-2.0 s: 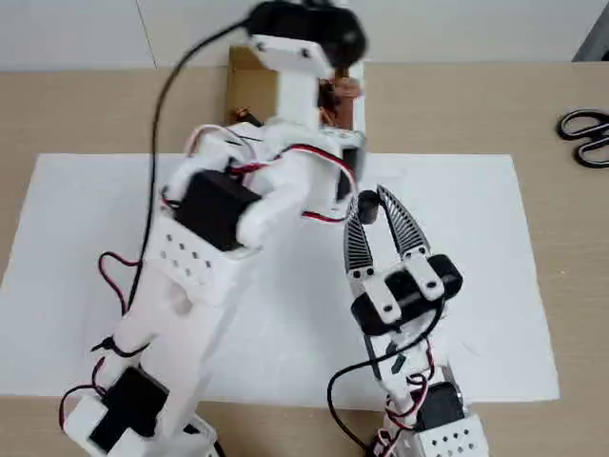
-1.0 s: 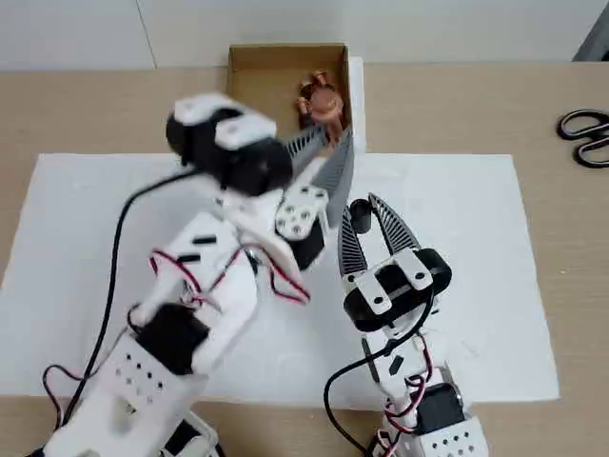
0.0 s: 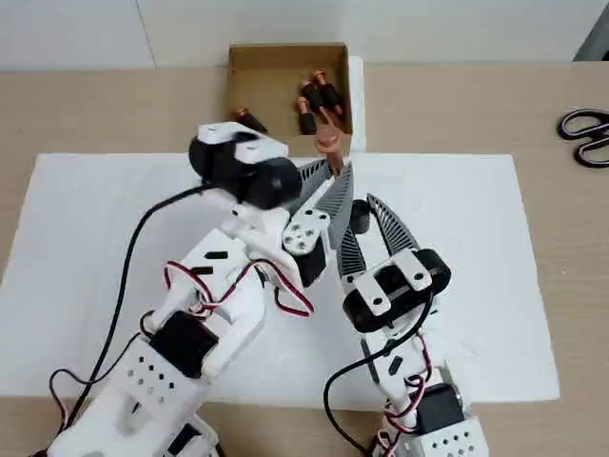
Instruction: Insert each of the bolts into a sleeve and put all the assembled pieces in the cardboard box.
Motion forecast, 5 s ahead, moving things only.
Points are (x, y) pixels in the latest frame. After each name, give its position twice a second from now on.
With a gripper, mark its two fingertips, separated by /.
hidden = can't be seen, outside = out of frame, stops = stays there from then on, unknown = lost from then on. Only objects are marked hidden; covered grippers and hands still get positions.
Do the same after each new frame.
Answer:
copper bolt: (333, 155) (354, 175) (353, 186) (349, 201) (355, 207) (359, 183) (361, 139) (363, 104) hidden hidden hidden
left gripper: (329, 160)/(350, 163) (347, 178)/(369, 181) (347, 186)/(367, 190) (344, 198)/(365, 202) (346, 201)/(367, 205) (299, 199)/(317, 202) (221, 192)/(232, 194) (158, 188)/(164, 189) (156, 193)/(163, 194) (155, 198)/(161, 199) (155, 198)/(161, 199)
right gripper: (344, 205)/(368, 194) (344, 205)/(368, 194) (343, 205)/(368, 194) (341, 206)/(366, 195) (344, 205)/(368, 194) (347, 182)/(370, 172) (350, 143)/(372, 136) (345, 113)/(366, 107) (307, 118)/(328, 110) (269, 122)/(289, 112) (268, 121)/(297, 100)

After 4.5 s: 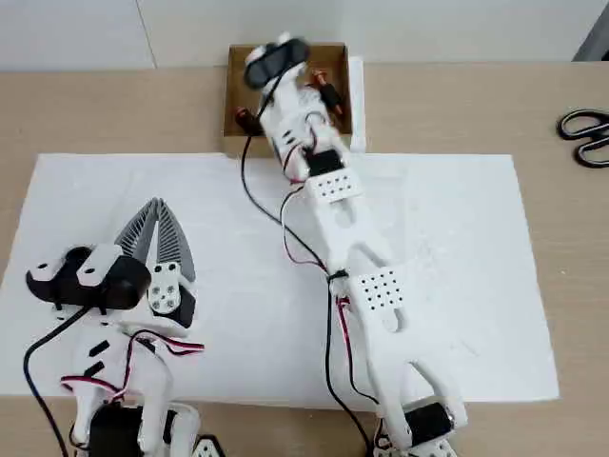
left gripper: (155, 198)/(161, 199) (155, 198)/(161, 199) (155, 198)/(161, 199) (155, 198)/(161, 199) (155, 198)/(161, 199) (155, 198)/(161, 199) (155, 198)/(161, 199) (155, 198)/(161, 199) (167, 227)/(174, 228) (171, 245)/(178, 245) (180, 267)/(188, 267)
right gripper: (269, 122)/(289, 112) (268, 121)/(297, 100) (268, 120)/(304, 88) (296, 102)/(331, 74) (331, 80)/(364, 60) (366, 57)/(396, 46) (475, 85)/(502, 77) (439, 140)/(456, 136) (421, 213)/(432, 213) (395, 269)/(404, 268) (390, 288)/(399, 287)

